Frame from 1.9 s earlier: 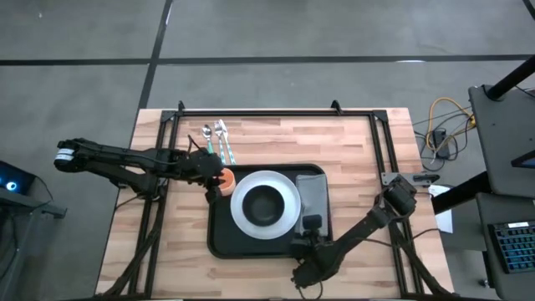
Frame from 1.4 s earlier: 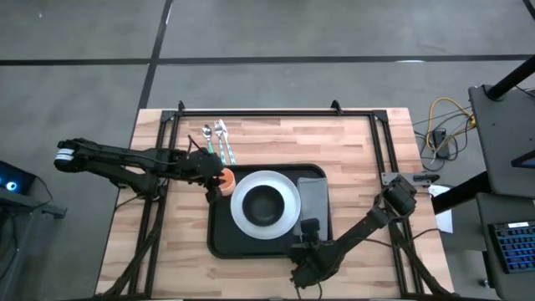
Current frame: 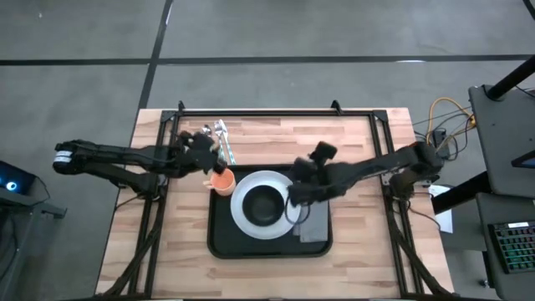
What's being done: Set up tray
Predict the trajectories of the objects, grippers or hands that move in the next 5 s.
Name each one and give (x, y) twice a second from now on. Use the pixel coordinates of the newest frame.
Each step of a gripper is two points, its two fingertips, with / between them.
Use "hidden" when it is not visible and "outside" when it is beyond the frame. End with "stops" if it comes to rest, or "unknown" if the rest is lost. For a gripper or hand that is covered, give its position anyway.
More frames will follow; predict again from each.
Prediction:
robot's left gripper: (215, 142)/(219, 146) (208, 122)/(213, 123) (219, 125)/(224, 126) (216, 136)/(221, 136) (218, 137)/(223, 137) (217, 138)/(222, 138) (216, 138)/(221, 138) (203, 136)/(208, 136) (203, 142)/(208, 141) (209, 136)/(213, 135) (213, 136)/(217, 135)
robot's right gripper: (303, 164)/(308, 155) (298, 163)/(303, 155) (292, 164)/(297, 157) (293, 166)/(297, 158) (293, 165)/(297, 158) (292, 165)/(296, 159) (292, 165)/(296, 159) (292, 165)/(296, 159) (289, 165)/(293, 159) stops

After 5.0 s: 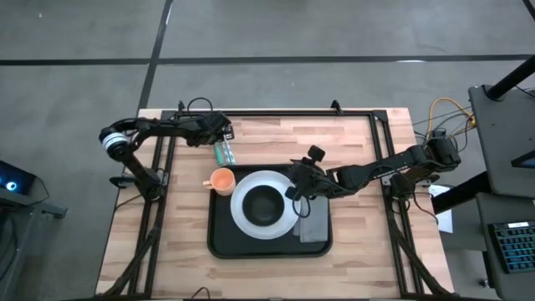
robot's left gripper: (213, 136)/(217, 135) (211, 138)/(216, 138) (211, 139)/(212, 139) (208, 141)/(208, 141) (206, 136)/(206, 136) (207, 137)/(207, 137) (209, 134)/(209, 134) (215, 133)/(215, 133) (221, 138)/(222, 138) stops
robot's right gripper: (287, 166)/(290, 160) (287, 166)/(290, 161) (287, 165)/(290, 161) (287, 165)/(290, 161) (287, 165)/(289, 161) (287, 165)/(290, 161) (287, 164)/(289, 160) (295, 151)/(298, 148) (294, 145)/(297, 141) (290, 131)/(294, 127) (281, 140)/(285, 135)

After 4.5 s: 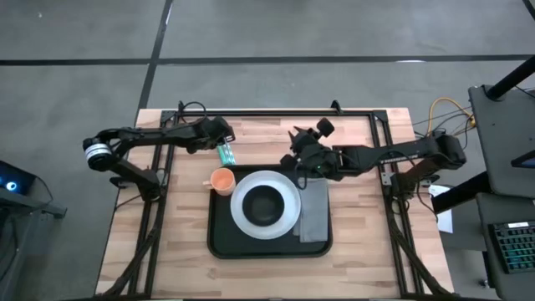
spoon with teal handle: (219, 145) (219, 145) (219, 145) (221, 142) (234, 127) (254, 120) (274, 123) (291, 127) (295, 132) stops
robot's left gripper: (215, 139)/(219, 138) (214, 140)/(218, 139) (214, 143)/(218, 142) (217, 138)/(218, 138) (228, 116)/(229, 116) (272, 108)/(273, 108) (284, 114)/(285, 114) (291, 123)/(292, 124) (298, 129)/(299, 130) stops
robot's right gripper: (290, 131)/(294, 127) (281, 140)/(285, 135) (279, 146)/(282, 142) (280, 146)/(283, 142) (288, 145)/(291, 141) (305, 142)/(308, 139) (297, 142)/(301, 137) (292, 142)/(295, 138) (288, 151)/(293, 143) stops

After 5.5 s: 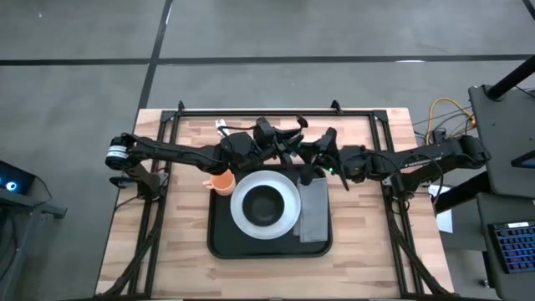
spoon with teal handle: (298, 142) (324, 148) (322, 173) (321, 198) (318, 211) (321, 213) (320, 214) (319, 214) (317, 217) (313, 221) (313, 221)
robot's left gripper: (299, 131)/(302, 135) (280, 122)/(285, 128) (263, 116)/(268, 122) (258, 112)/(263, 118) (258, 113)/(263, 119) (258, 114)/(263, 120) (259, 114)/(263, 120) (260, 116)/(265, 122) (262, 118)/(266, 125) stops
robot's right gripper: (293, 145)/(294, 144) (317, 166)/(317, 166) (313, 199)/(313, 198) (317, 214)/(318, 214) (315, 226)/(315, 226) (318, 226)/(318, 226) (317, 227)/(317, 228) (315, 222)/(317, 224) (311, 229)/(315, 232) (315, 242)/(319, 246) (307, 229)/(312, 229)

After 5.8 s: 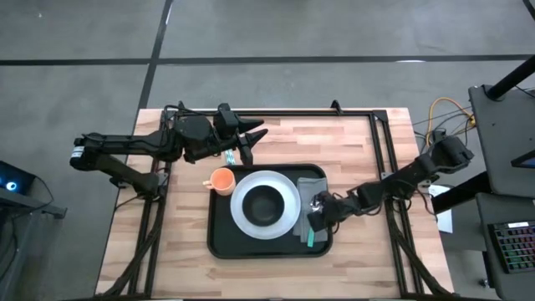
robot's left gripper: (264, 122)/(267, 129) (264, 123)/(267, 129) (264, 123)/(267, 130) (264, 123)/(267, 130) (264, 123)/(267, 130) (262, 122)/(266, 129) (262, 122)/(266, 129) (218, 111)/(223, 112) (217, 132)/(222, 132) (225, 143)/(229, 143) (226, 137)/(230, 137)
robot's right gripper: (311, 225)/(311, 225) (311, 227)/(311, 227) (316, 221)/(316, 221) (311, 216)/(311, 216) (305, 226)/(306, 226) (310, 230)/(310, 230) (306, 227)/(306, 227) (302, 181)/(303, 180) (295, 169)/(297, 163) (294, 169)/(296, 163) (294, 176)/(296, 170)

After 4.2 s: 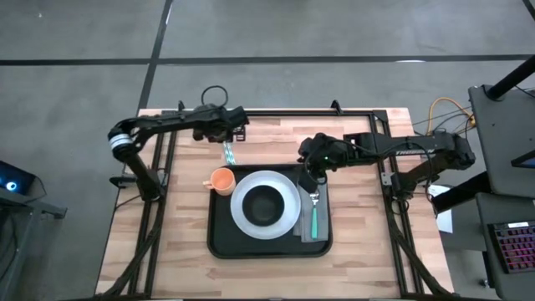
knife with patterned handle: (227, 141) (227, 141) (227, 141) (227, 141) (230, 142) (237, 140) (262, 131) (287, 123) (310, 117) (316, 123) (317, 125)
robot's left gripper: (219, 137)/(224, 137) (225, 143)/(230, 143) (226, 137)/(230, 137) (225, 140)/(229, 140) (227, 144)/(231, 143) (235, 144)/(236, 144) (260, 128)/(260, 128) (288, 107)/(288, 107) (309, 119)/(309, 119) (314, 128)/(314, 128) (314, 128)/(314, 128)
robot's right gripper: (294, 169)/(297, 162) (294, 171)/(296, 165) (294, 176)/(296, 170) (294, 175)/(296, 170) (293, 175)/(295, 170) (289, 172)/(291, 168) (298, 156)/(303, 150) (300, 151)/(308, 142) (304, 147)/(311, 137) (309, 143)/(315, 134) (308, 143)/(314, 134)

